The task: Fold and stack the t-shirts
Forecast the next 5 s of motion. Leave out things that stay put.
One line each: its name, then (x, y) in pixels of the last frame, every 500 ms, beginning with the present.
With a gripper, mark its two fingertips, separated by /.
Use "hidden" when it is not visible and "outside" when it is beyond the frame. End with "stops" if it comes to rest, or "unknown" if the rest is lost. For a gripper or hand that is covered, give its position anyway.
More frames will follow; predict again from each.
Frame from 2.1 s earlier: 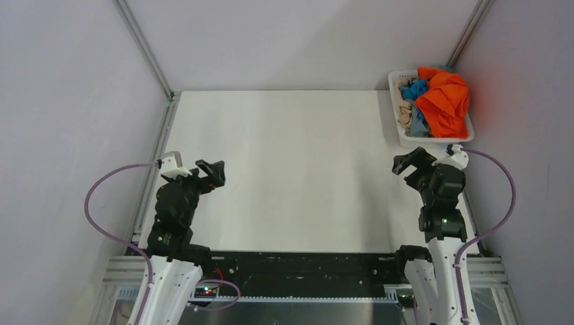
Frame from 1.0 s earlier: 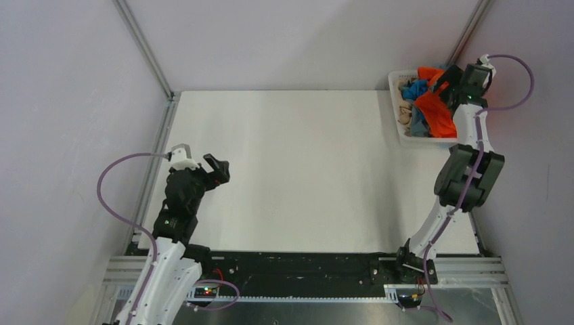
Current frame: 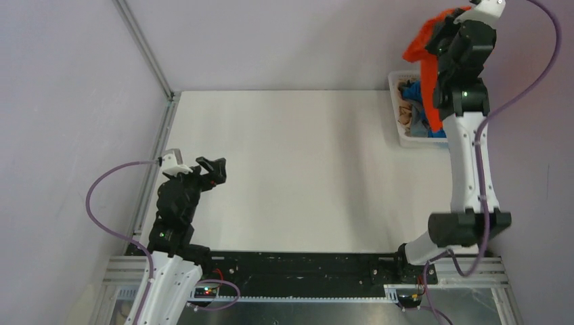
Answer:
orange t-shirt: (436, 65) (301, 103) (305, 157) (307, 170) (307, 170) (308, 170) (304, 170) (300, 167) (300, 165) (290, 157) (288, 137)
robot's left gripper: (201, 166)/(223, 158) (204, 168)/(225, 160) (214, 173)/(234, 164) (237, 174)/(257, 165) (264, 165)/(283, 157) (275, 168)/(286, 166) (274, 167)/(274, 167) (272, 162)/(272, 162) (271, 161)/(271, 161) (262, 147)/(262, 147) (222, 127)/(222, 127)
robot's right gripper: (442, 25)/(442, 25) (332, 42)/(332, 42) (313, 151)/(323, 151) (340, 151)/(366, 154) (353, 172)/(378, 176) (354, 173)/(379, 178) (346, 175)/(369, 180) (324, 167)/(340, 171) (330, 172)/(336, 175) (348, 154)/(348, 154) (396, 124)/(396, 124)

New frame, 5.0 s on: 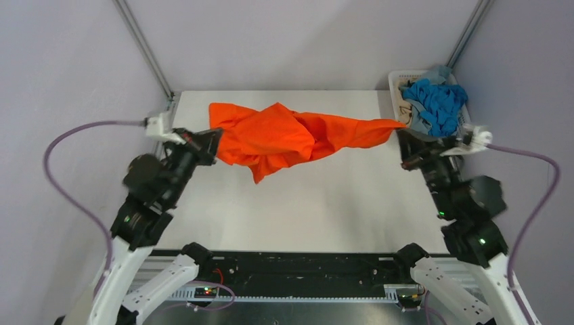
orange t-shirt: (289, 136) (278, 168) (304, 186) (304, 187) (304, 187) (304, 187) (271, 153) (276, 184) (279, 199) (276, 183) (275, 178)
robot's left gripper: (220, 127)/(220, 127) (209, 129)/(221, 128) (231, 172)/(255, 165) (259, 201)/(284, 202) (267, 151)/(289, 147) (282, 150)/(282, 150) (220, 102)/(220, 102) (151, 130)/(151, 130) (212, 96)/(219, 94) (234, 141)/(257, 135) (244, 181)/(268, 174)
robot's right gripper: (398, 124)/(398, 124) (397, 136)/(397, 136) (383, 179)/(383, 179) (383, 183)/(383, 183) (383, 184)/(383, 184) (384, 183)/(384, 183) (403, 144)/(403, 144) (443, 156)/(443, 156) (398, 111)/(398, 111) (364, 142)/(387, 150) (322, 149)/(343, 150)

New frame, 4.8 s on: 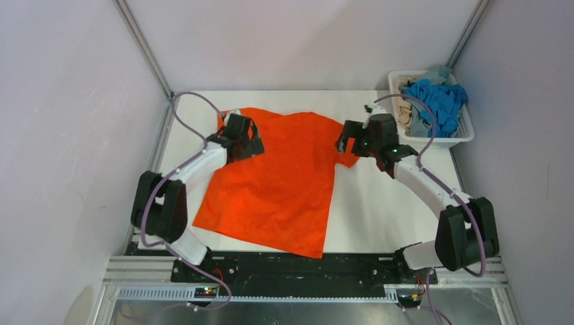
orange t-shirt: (275, 178) (275, 178) (290, 173) (304, 185) (310, 190) (310, 190) (311, 185) (315, 169) stops
robot's left gripper: (237, 157)/(260, 150) (238, 195)/(261, 186) (263, 156)/(282, 145) (270, 156)/(290, 148) (250, 161)/(271, 151) (256, 180)/(278, 173) (251, 180)/(272, 171) (251, 171)/(272, 161) (224, 190)/(245, 177) (216, 215)/(229, 205) (226, 203)/(226, 203)
robot's right gripper: (337, 144)/(360, 147) (307, 159)/(327, 160) (302, 197)/(321, 197) (306, 210)/(327, 207) (361, 177)/(382, 188) (359, 151)/(380, 160) (352, 137)/(371, 146) (348, 114)/(366, 122) (340, 142)/(364, 147) (346, 180)/(371, 183) (342, 193)/(368, 194)

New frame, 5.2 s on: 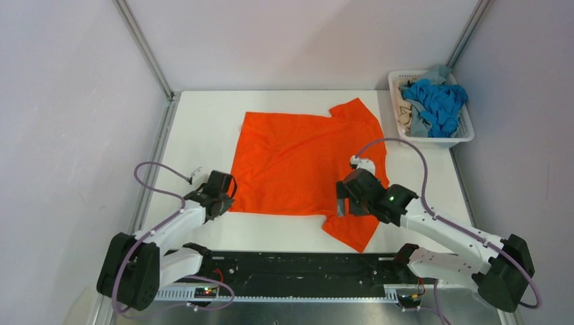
orange t-shirt: (317, 167) (314, 168) (313, 171) (313, 174) (313, 164) (311, 159) (311, 158) (311, 157) (310, 156) (308, 172) (310, 189)
robot's left gripper: (224, 204)/(224, 204) (222, 204)/(222, 204) (222, 208)/(222, 208) (223, 207)/(223, 207) (230, 181)/(230, 181) (228, 166)/(228, 166) (220, 172)/(236, 156) (230, 166)/(250, 151) (242, 177)/(262, 165) (233, 197)/(252, 183) (235, 214)/(251, 198)
robot's right gripper: (339, 207)/(364, 205) (345, 246)/(360, 243) (354, 248)/(354, 248) (358, 241)/(358, 241) (361, 195)/(361, 195) (362, 171)/(362, 171) (354, 154)/(367, 155) (347, 162)/(371, 166) (350, 184)/(371, 193) (349, 202)/(371, 212) (352, 224)/(375, 234)

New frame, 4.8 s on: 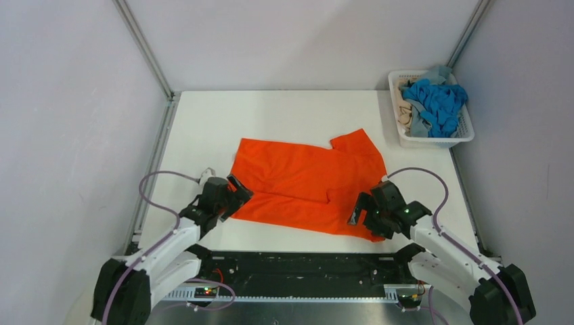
orange t-shirt: (311, 187) (308, 193) (306, 197) (306, 197) (306, 197) (306, 197) (306, 197) (306, 197) (306, 198) (305, 198) (302, 208)
robot's left gripper: (234, 209)/(252, 194) (232, 227)/(249, 210) (217, 194)/(237, 177) (214, 160)/(233, 146) (227, 159)/(240, 148) (238, 158)/(239, 157) (238, 159)/(238, 159) (236, 160)/(236, 160) (236, 159)/(236, 159) (235, 164)/(235, 164) (231, 178)/(231, 178)
robot's right gripper: (349, 222)/(372, 232) (356, 225)/(379, 236) (347, 184)/(371, 191) (346, 146)/(368, 153) (345, 149)/(367, 156) (344, 150)/(366, 155) (334, 122)/(356, 124) (333, 134)/(351, 134) (346, 139)/(346, 139) (347, 144)/(347, 144) (360, 174)/(360, 174)

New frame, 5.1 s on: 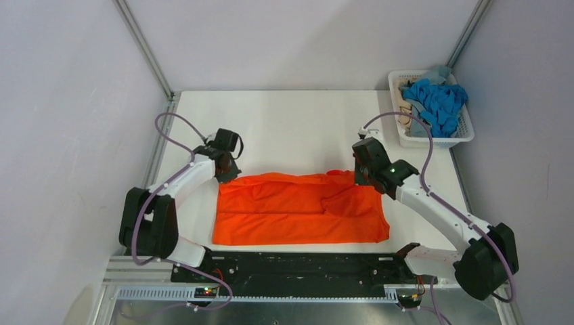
orange t-shirt: (302, 209) (302, 212) (302, 212) (302, 212) (302, 200) (301, 184) (302, 175) (300, 182) stops
robot's left gripper: (231, 178)/(231, 178) (228, 195)/(231, 194) (212, 199)/(234, 186) (234, 203)/(256, 192) (230, 208)/(252, 197) (253, 213)/(276, 204) (292, 215)/(315, 208) (292, 234)/(316, 230) (280, 231)/(305, 236) (249, 243)/(273, 245) (269, 249)/(272, 249)
robot's right gripper: (360, 176)/(360, 176) (362, 199)/(362, 199) (346, 219)/(370, 220) (342, 206)/(364, 216) (344, 189)/(362, 204) (334, 149)/(352, 161) (308, 115)/(326, 124) (294, 114)/(312, 122) (306, 106)/(328, 110) (320, 211)/(343, 208) (314, 252)/(330, 246)

